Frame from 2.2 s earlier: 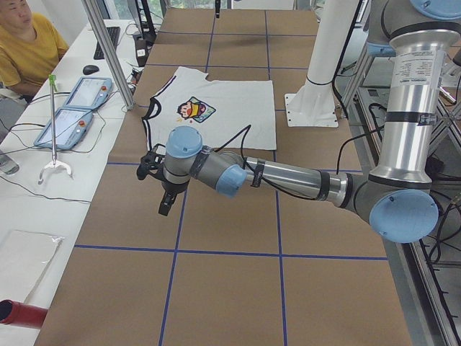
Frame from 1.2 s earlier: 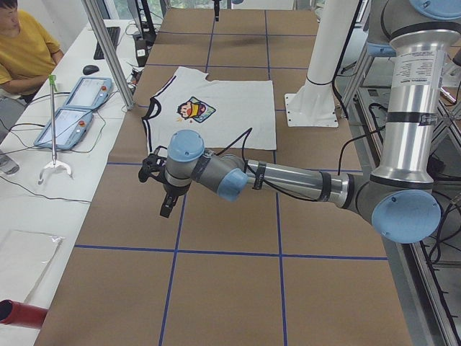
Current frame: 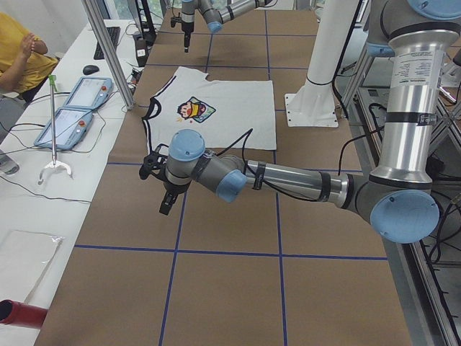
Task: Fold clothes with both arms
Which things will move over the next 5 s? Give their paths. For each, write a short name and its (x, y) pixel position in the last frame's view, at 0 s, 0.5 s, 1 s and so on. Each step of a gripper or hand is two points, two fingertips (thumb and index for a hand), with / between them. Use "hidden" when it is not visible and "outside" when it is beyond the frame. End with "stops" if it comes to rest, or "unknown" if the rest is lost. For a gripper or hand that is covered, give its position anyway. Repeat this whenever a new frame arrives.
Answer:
human hand on the left: (26, 36)/(32, 33) (27, 37)/(34, 34) (28, 37)/(35, 35) (29, 37)/(37, 37) (25, 35)/(32, 34) (21, 33)/(26, 30) (23, 34)/(28, 31) (22, 35)/(27, 31) (16, 34)/(21, 30) (10, 33)/(15, 29) (9, 34)/(14, 31)
human hand on the right: (31, 40)/(24, 41) (32, 39)/(25, 41) (32, 39)/(26, 40) (33, 39)/(27, 40) (30, 39)/(23, 39) (27, 38)/(20, 39) (29, 40)/(24, 45) (29, 40)/(25, 49) (23, 39)/(21, 47) (18, 37)/(16, 46) (16, 37)/(12, 42)
robot's left gripper: (166, 210)/(177, 188) (166, 208)/(177, 187) (166, 207)/(177, 186) (166, 207)/(177, 185) (166, 207)/(177, 185) (166, 205)/(177, 184) (166, 204)/(177, 183) (167, 202)/(179, 181) (168, 201)/(180, 179) (168, 192)/(179, 171) (167, 172)/(174, 153)
robot's right gripper: (188, 53)/(189, 47) (178, 66)/(182, 60) (177, 70)/(181, 65) (177, 70)/(181, 66) (178, 69)/(178, 69) (178, 77)/(179, 76) (177, 89)/(177, 89) (172, 90)/(172, 90) (169, 89)/(169, 89) (164, 88)/(169, 85) (166, 77)/(175, 72)

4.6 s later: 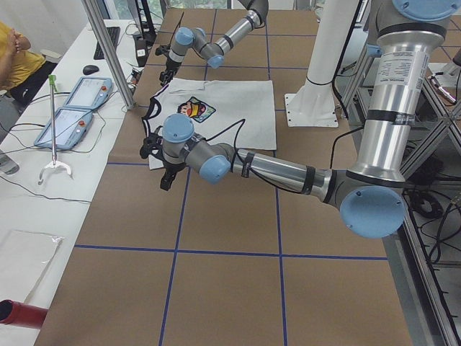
human hand on the left: (9, 32)/(14, 29) (9, 34)/(15, 31) (9, 36)/(15, 34) (8, 35)/(15, 34) (7, 33)/(14, 30) (6, 31)/(13, 28) (5, 31)/(10, 27) (4, 30)/(7, 26) stops
human hand on the right: (17, 37)/(15, 45) (16, 37)/(11, 41) (14, 37)/(8, 37) (13, 36)/(6, 35) (14, 35)/(8, 34) (14, 34)/(9, 32) (13, 33)/(8, 29) (12, 31)/(8, 27) (10, 32)/(5, 28) (8, 33)/(3, 30) (7, 33)/(1, 31)
robot's left gripper: (168, 188)/(178, 167) (168, 169)/(174, 151) (161, 168)/(164, 151) (154, 168)/(155, 155) (155, 169)/(156, 159) (155, 170)/(156, 163) (156, 170)/(156, 164) (156, 163)/(156, 163) (160, 137)/(160, 136) (163, 131)/(163, 131) (157, 128)/(157, 128)
robot's right gripper: (163, 86)/(169, 83) (168, 74)/(177, 70) (184, 63)/(191, 60) (189, 60)/(195, 57) stops

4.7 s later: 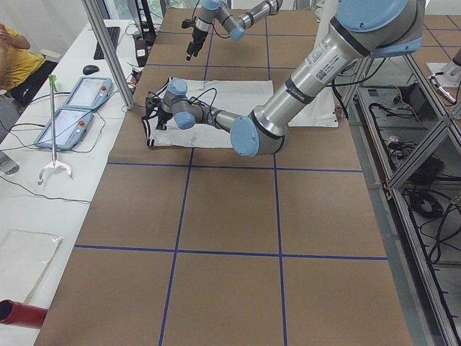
human hand on the right: (7, 33)/(1, 30) (7, 34)/(1, 31) (7, 34)/(1, 32) (6, 35)/(1, 34) (4, 39)/(0, 39) (4, 40)/(0, 41) (4, 39)/(0, 38) (4, 39)/(0, 38) (4, 42)/(0, 42) outside outside
robot's left gripper: (159, 129)/(159, 128) (158, 129)/(158, 126) (171, 123)/(171, 112) (192, 116)/(192, 105) (194, 118)/(194, 106) (194, 118)/(194, 106) (194, 119)/(194, 108) (197, 118)/(197, 107) (229, 124)/(227, 113) (258, 141)/(253, 131) (272, 149)/(267, 141)
robot's right gripper: (189, 61)/(195, 58) (189, 61)/(195, 58) (194, 64)/(201, 61) (237, 72)/(243, 67) (263, 81)/(270, 75) (269, 85)/(276, 79) (271, 84)/(273, 82) stops

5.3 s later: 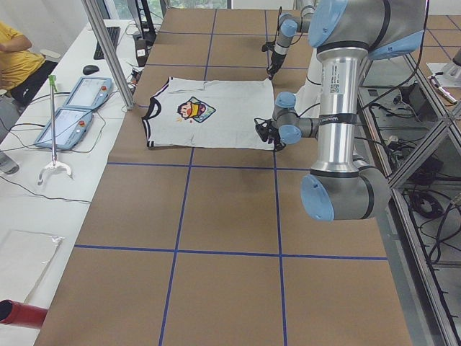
white printed T-shirt: (211, 114) (211, 114) (211, 114) (212, 113) (215, 112) (218, 112) (216, 111) (208, 111) (200, 110) (197, 110) (193, 110)
robot's left gripper: (275, 151)/(270, 143) (276, 151)/(272, 145) (276, 151)/(274, 147) (275, 147)/(275, 146) (279, 136)/(279, 136) (282, 132)/(282, 131) (278, 123)/(278, 123) (249, 116)/(249, 116) (215, 123)/(215, 123) (193, 124)/(193, 124) (177, 131)/(177, 131)
robot's right gripper: (270, 81)/(270, 80) (270, 80)/(270, 80) (270, 81)/(270, 80) (270, 80)/(270, 80) (275, 78)/(275, 78) (281, 74)/(281, 74) (274, 71)/(274, 71) (252, 68)/(252, 68) (226, 62)/(226, 62) (205, 64)/(205, 64) (190, 68)/(190, 68)

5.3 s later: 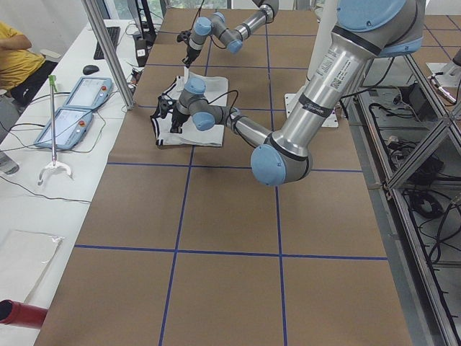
robot's left gripper: (172, 132)/(172, 132) (166, 135)/(166, 135) (164, 137)/(164, 137) (162, 138)/(162, 138) (160, 142)/(160, 136) (159, 143)/(159, 135) stops
robot's right gripper: (188, 68)/(188, 68) (185, 70)/(185, 70) (182, 71)/(182, 71) (181, 71)/(181, 71) (179, 72)/(183, 69) (186, 73)/(191, 69) (207, 78)/(212, 75) (220, 80)/(226, 77) (221, 82)/(227, 80) (219, 83)/(224, 81) (222, 82)/(222, 82)

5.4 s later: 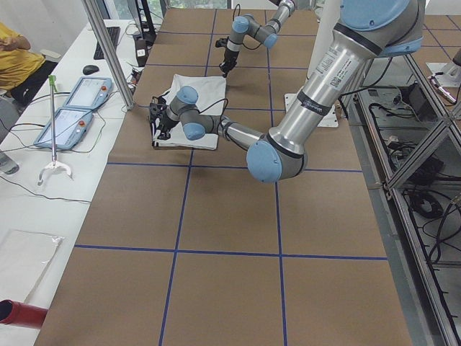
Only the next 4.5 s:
white printed T-shirt: (189, 112) (213, 105) (238, 98) (251, 94) (251, 94) (251, 94) (251, 94) (248, 95) (246, 97) (236, 103)
robot's left gripper: (159, 139)/(159, 130) (172, 123)/(171, 114) (198, 111)/(196, 101) (222, 113)/(218, 103) (241, 126)/(236, 117) (251, 131)/(245, 123) (249, 132)/(244, 125) (244, 132)/(243, 130) (229, 131)/(229, 131) (193, 125)/(192, 125)
robot's right gripper: (225, 78)/(225, 78) (254, 68)/(255, 68) (289, 65)/(290, 64) (278, 65)/(282, 60) (242, 66)/(251, 62) (235, 67)/(245, 63) stops

